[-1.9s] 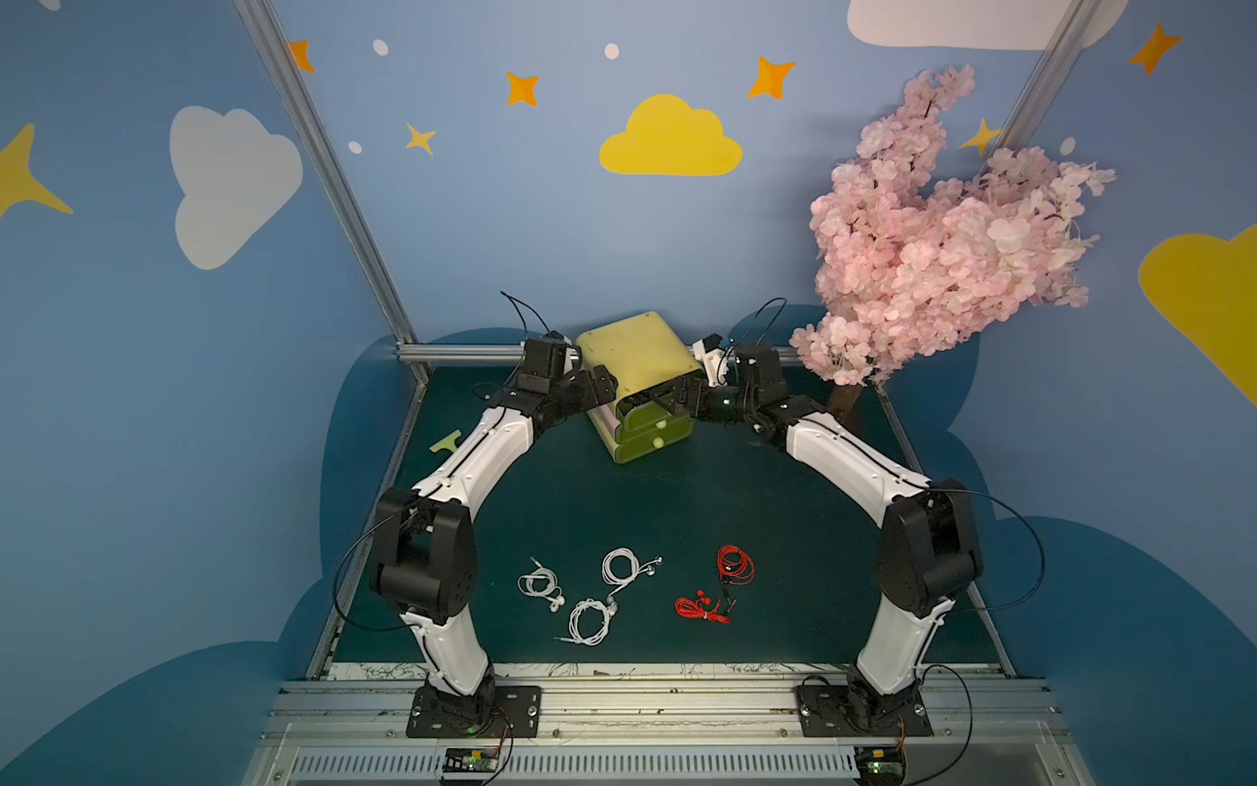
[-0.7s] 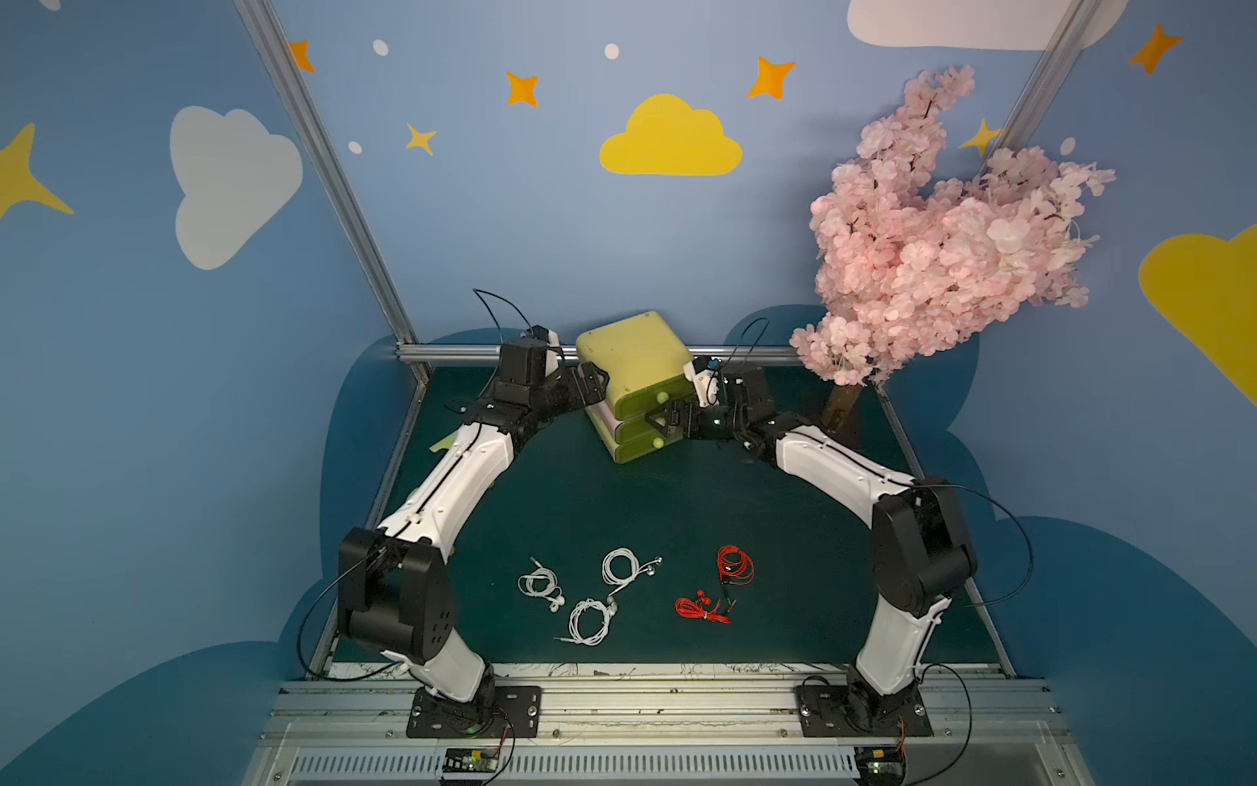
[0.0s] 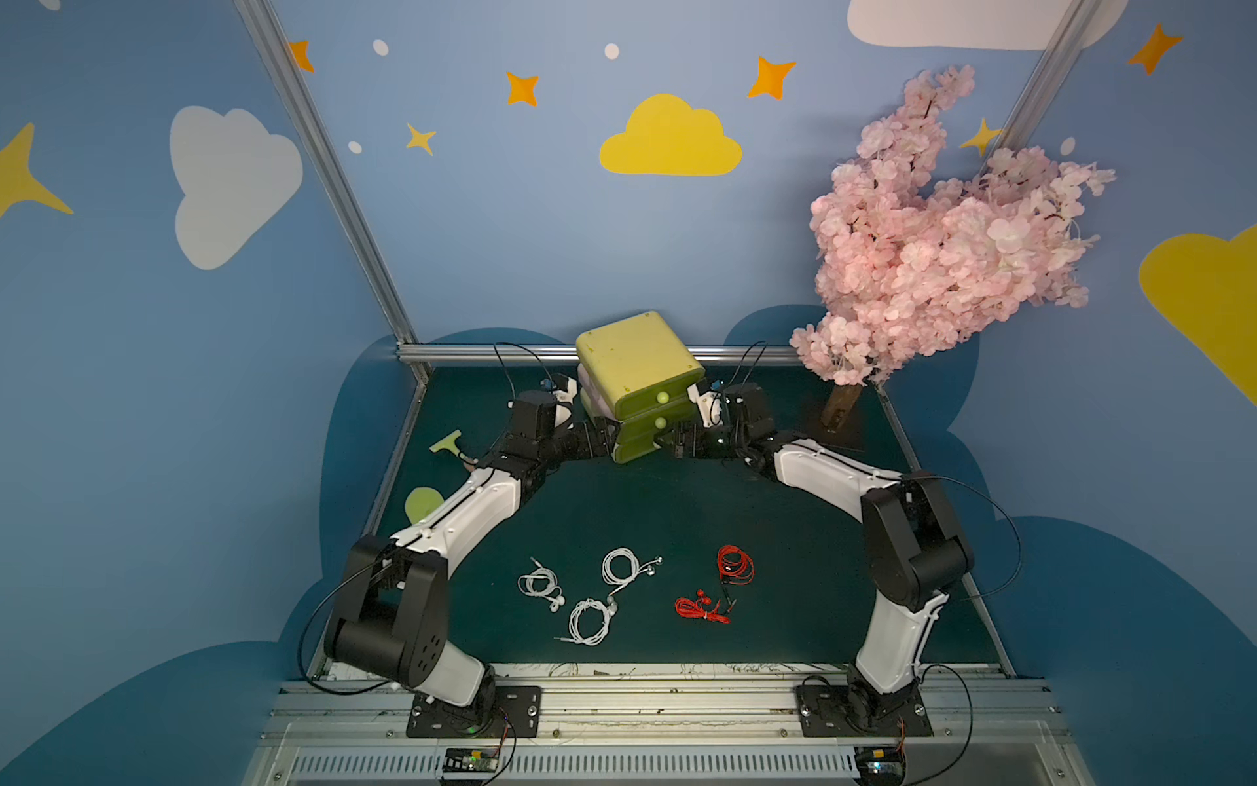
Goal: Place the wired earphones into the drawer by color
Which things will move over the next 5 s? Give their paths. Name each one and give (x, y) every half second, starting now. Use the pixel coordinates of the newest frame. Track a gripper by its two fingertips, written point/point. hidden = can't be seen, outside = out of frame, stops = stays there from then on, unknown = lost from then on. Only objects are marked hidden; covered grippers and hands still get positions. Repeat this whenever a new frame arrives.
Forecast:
green drawer: (652, 417) (652, 417) (652, 417) (652, 417) (652, 417) (653, 418) (656, 421) (658, 422) (659, 423) (663, 428) (670, 435)
right gripper: (658, 432)/(664, 452) (658, 421)/(666, 438) (658, 419)/(666, 436) (658, 416)/(664, 431) (658, 416)/(663, 427) (659, 418)/(663, 426) (663, 422)/(667, 430) (666, 424)/(670, 432) (667, 426)/(671, 434) (674, 433)/(678, 441) (690, 450)/(694, 458)

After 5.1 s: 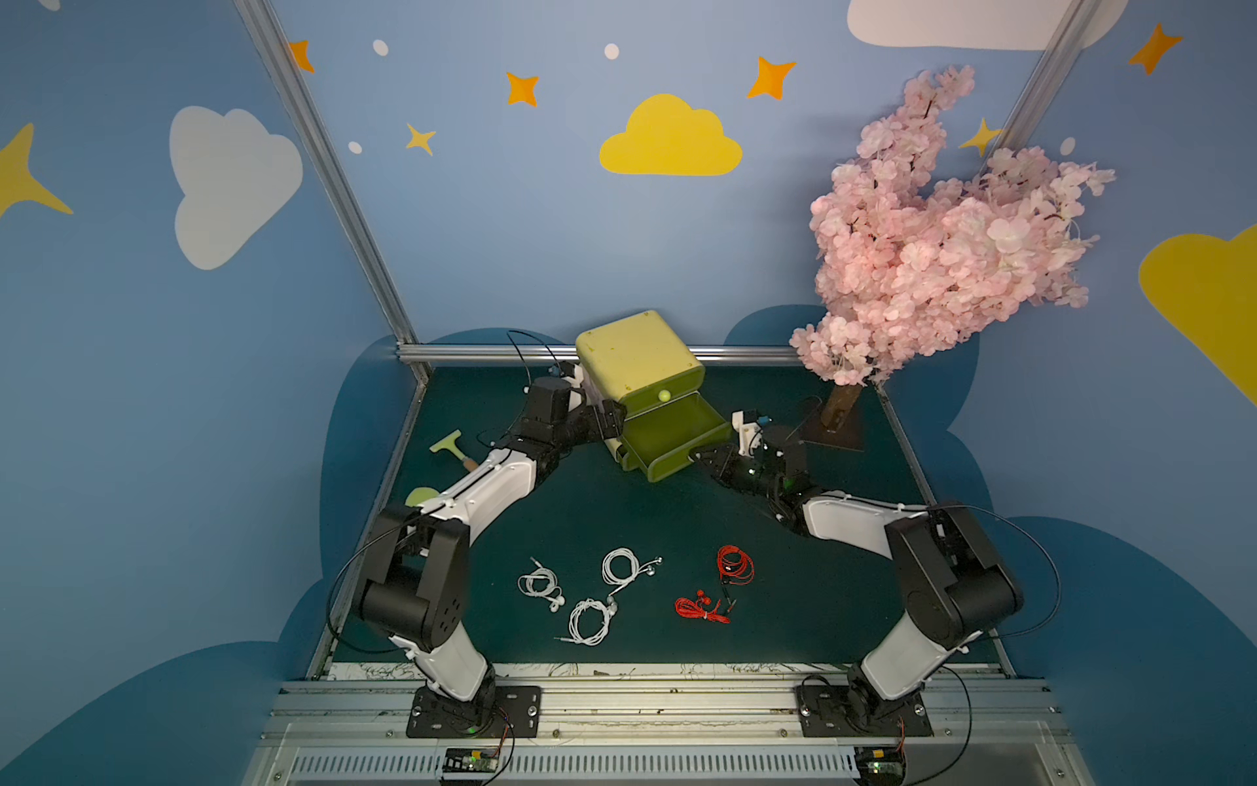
white wired earphones: (626, 570) (626, 570) (626, 570) (626, 570) (626, 570) (626, 570) (626, 570) (626, 570) (626, 570) (625, 568) (617, 527)
left gripper: (623, 407)/(623, 432) (623, 407)/(623, 432) (621, 406)/(622, 432) (614, 408)/(616, 433) (607, 442)/(608, 468) (617, 505)/(614, 536) (632, 541)/(621, 573) (632, 551)/(621, 578) (630, 557)/(621, 577) (625, 564)/(621, 574) (621, 521)/(617, 531)
right gripper: (693, 454)/(697, 462) (699, 464)/(703, 472) (703, 460)/(707, 480) (714, 464)/(716, 486) (727, 477)/(729, 502) (736, 503)/(738, 531) (742, 512)/(746, 540) stops

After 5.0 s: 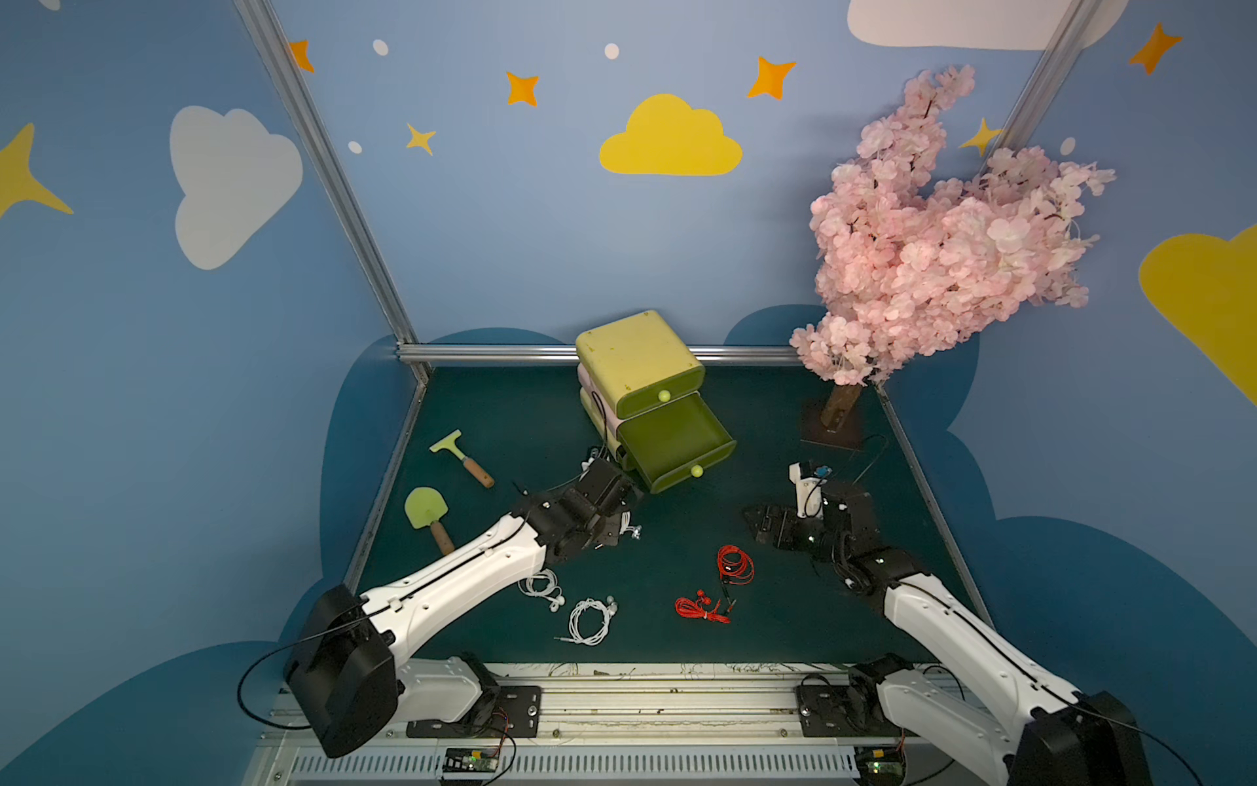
white wired earphones: (617, 527) (644, 462) (680, 438) hidden hidden hidden (685, 448) stops
left gripper: (621, 521)/(617, 531) (644, 452)/(640, 462) (688, 427)/(684, 437) (700, 430)/(693, 442) (699, 434)/(685, 455) (677, 464)/(666, 490) (656, 493)/(646, 525) (609, 537)/(600, 568) (583, 564)/(566, 593) (580, 573)/(558, 596) (578, 581)/(554, 597)
right gripper: (746, 511)/(750, 538) (746, 509)/(750, 536) (749, 509)/(753, 537) (752, 511)/(756, 538) (751, 512)/(755, 539) (746, 516)/(751, 544) (740, 521)/(746, 548) (726, 526)/(733, 553) stops

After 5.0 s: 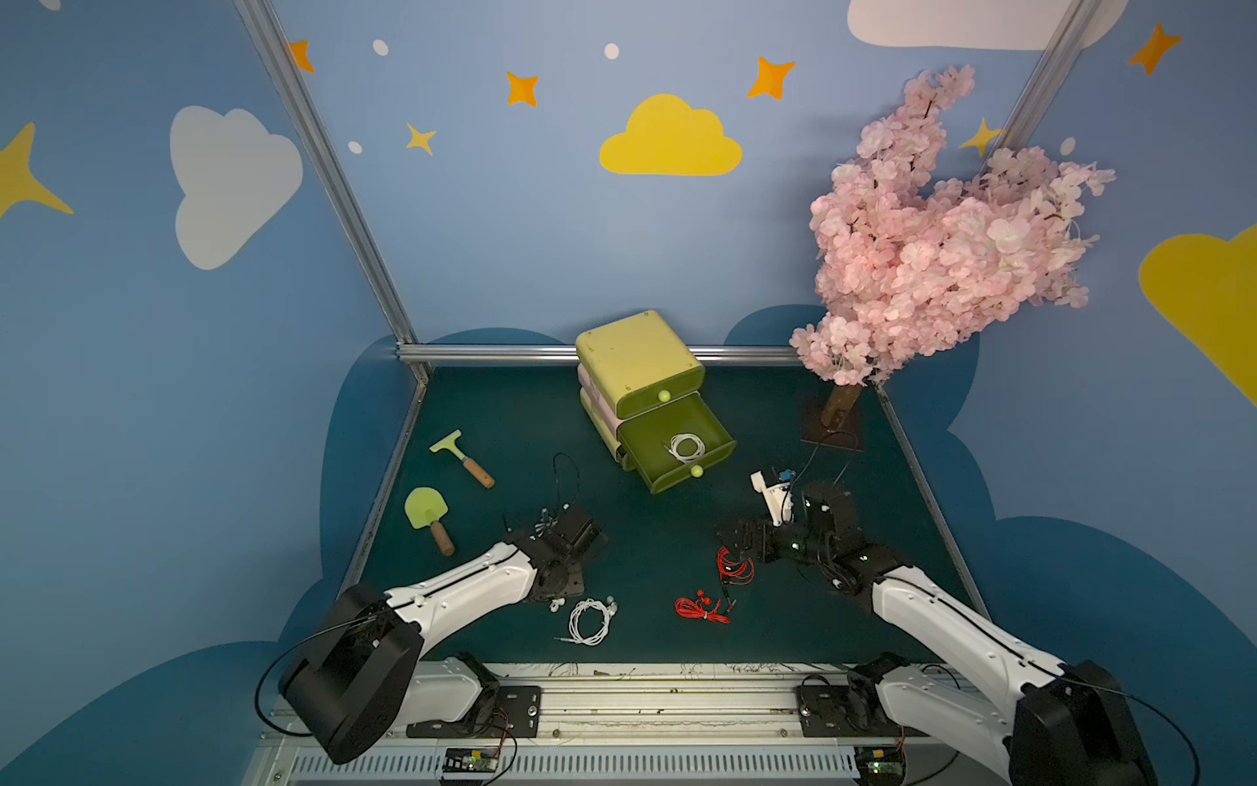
white wired earphones: (540, 584) (540, 584) (548, 588) (550, 578) (567, 540) (597, 490) (650, 450) (672, 446) stops
left gripper: (577, 582)/(554, 597) (572, 586)/(556, 595) (566, 588)/(558, 593) (567, 577)/(560, 584) (582, 537)/(574, 545) (610, 486)/(602, 494) (659, 444)/(652, 452) (682, 438)/(674, 448) (686, 442)/(678, 450) (693, 439)/(676, 456) (691, 431)/(682, 463)

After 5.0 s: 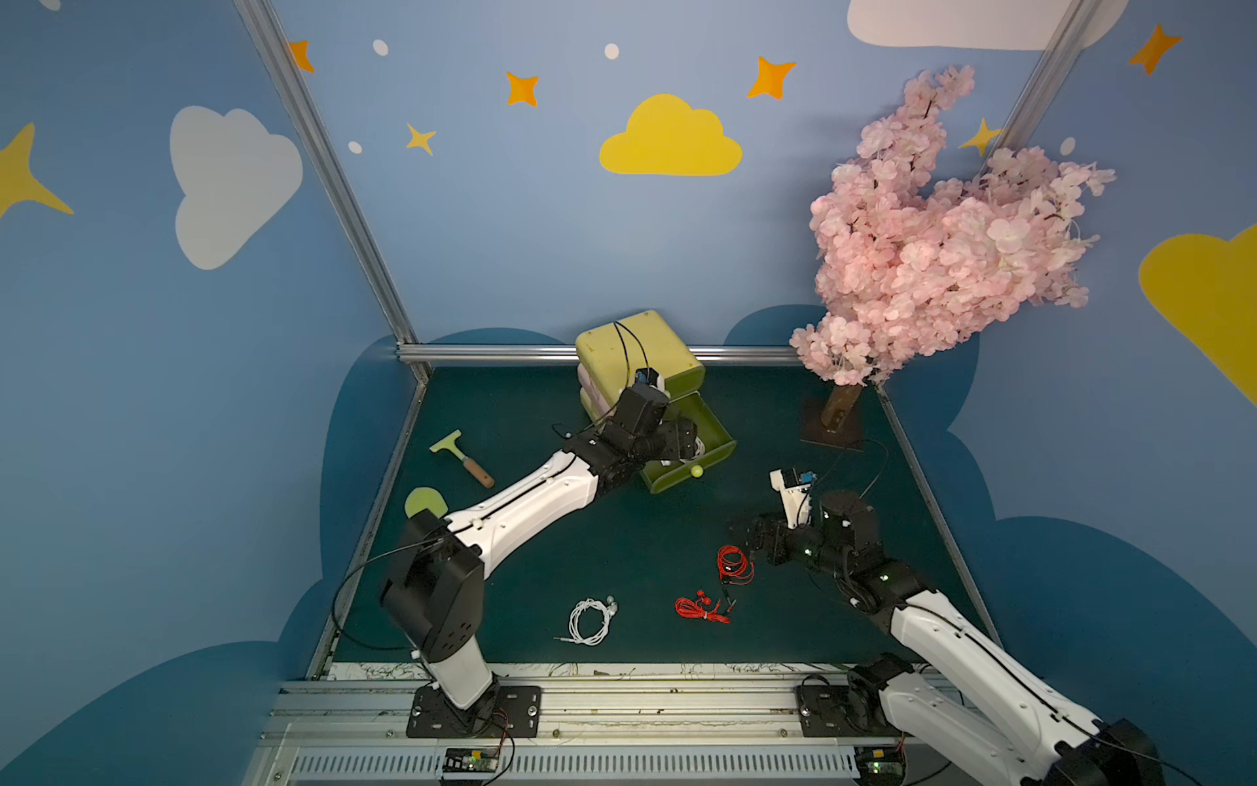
white wired earphones: (589, 621) (589, 621) (589, 621) (589, 621) (589, 621) (588, 621) (588, 620) (601, 598) (627, 549) (665, 493) (697, 444)
left gripper: (695, 428)/(685, 460) (634, 476)/(631, 509) (583, 499)/(585, 532) (570, 512)/(572, 544) (559, 523)/(561, 555) (553, 526)/(556, 557) (548, 529)/(552, 560) (549, 528)/(553, 559) (557, 527)/(561, 558) (574, 525)/(576, 557) (592, 523)/(590, 556)
right gripper: (733, 527)/(740, 554) (695, 548)/(707, 576) (639, 581)/(657, 604) (613, 590)/(631, 612) (593, 598)/(610, 619) (594, 601)/(607, 617) (597, 603)/(606, 614) (614, 582)/(621, 591) (640, 537)/(646, 547) (680, 485)/(684, 495) (712, 441)/(715, 451)

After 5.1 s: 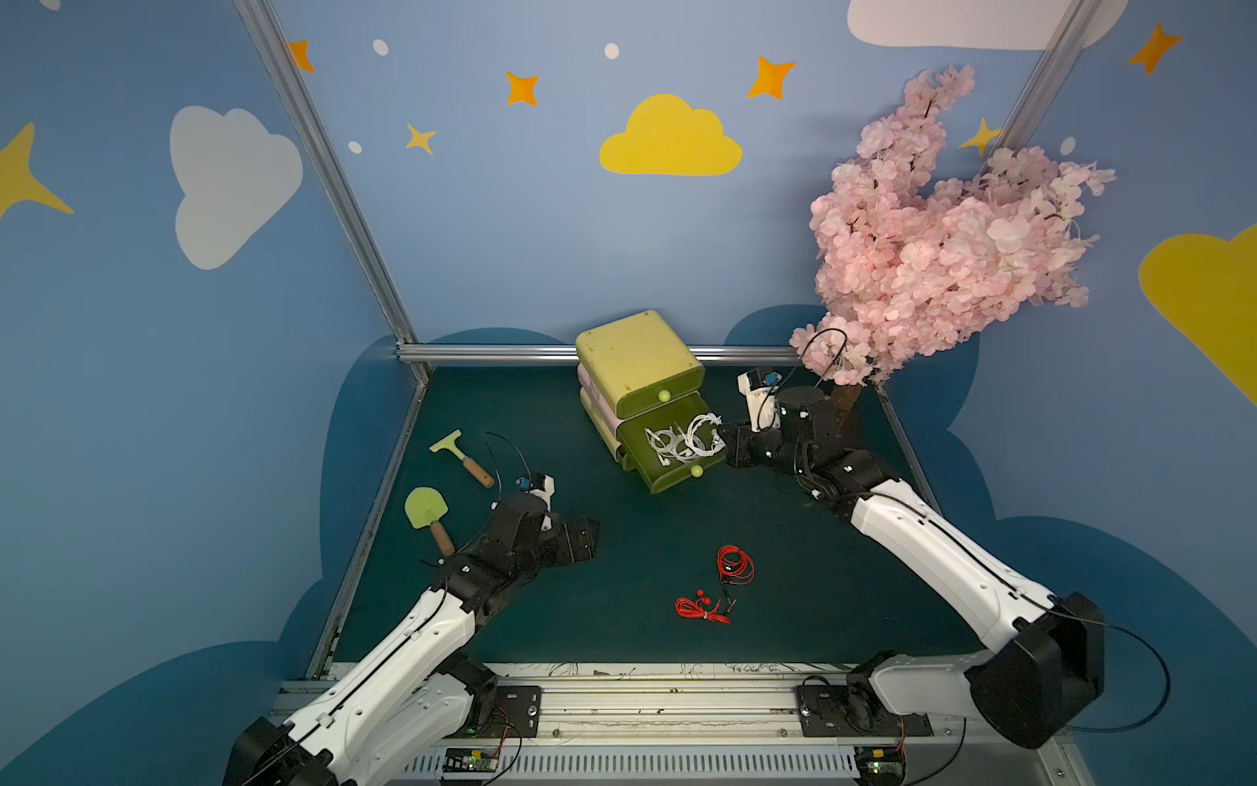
green drawer: (676, 440) (676, 440) (676, 440) (676, 440) (676, 440) (676, 440) (675, 440) (672, 439) (665, 433) (658, 427) (652, 421)
white wired earphones: (685, 448) (685, 448) (685, 448) (685, 448) (685, 448) (685, 448) (685, 447) (679, 443) (666, 435) (660, 430) hidden
white wired earphones: (666, 446) (666, 446) (666, 446) (666, 446) (666, 446) (666, 446) (665, 445) (660, 441) (651, 433) (644, 427) (636, 422)
white wired earphones: (703, 434) (682, 419) (668, 424) (660, 444) (660, 444) (660, 444) (659, 443) (654, 439) (647, 431) (640, 426) (632, 422)
left gripper: (595, 523)/(593, 556) (601, 523)/(599, 556) (601, 521)/(599, 554) (605, 476)/(604, 508) (609, 416)/(611, 445) (614, 380)/(617, 408) (617, 370)/(621, 397) stops
right gripper: (719, 432)/(721, 442) (695, 415)/(697, 424) (682, 415)/(685, 430) (680, 426)/(686, 451) (684, 453)/(692, 478) (689, 470)/(697, 494) (671, 462)/(680, 486) (663, 454)/(673, 478) (652, 447)/(662, 470) (644, 439)/(654, 463) (638, 430)/(648, 454)

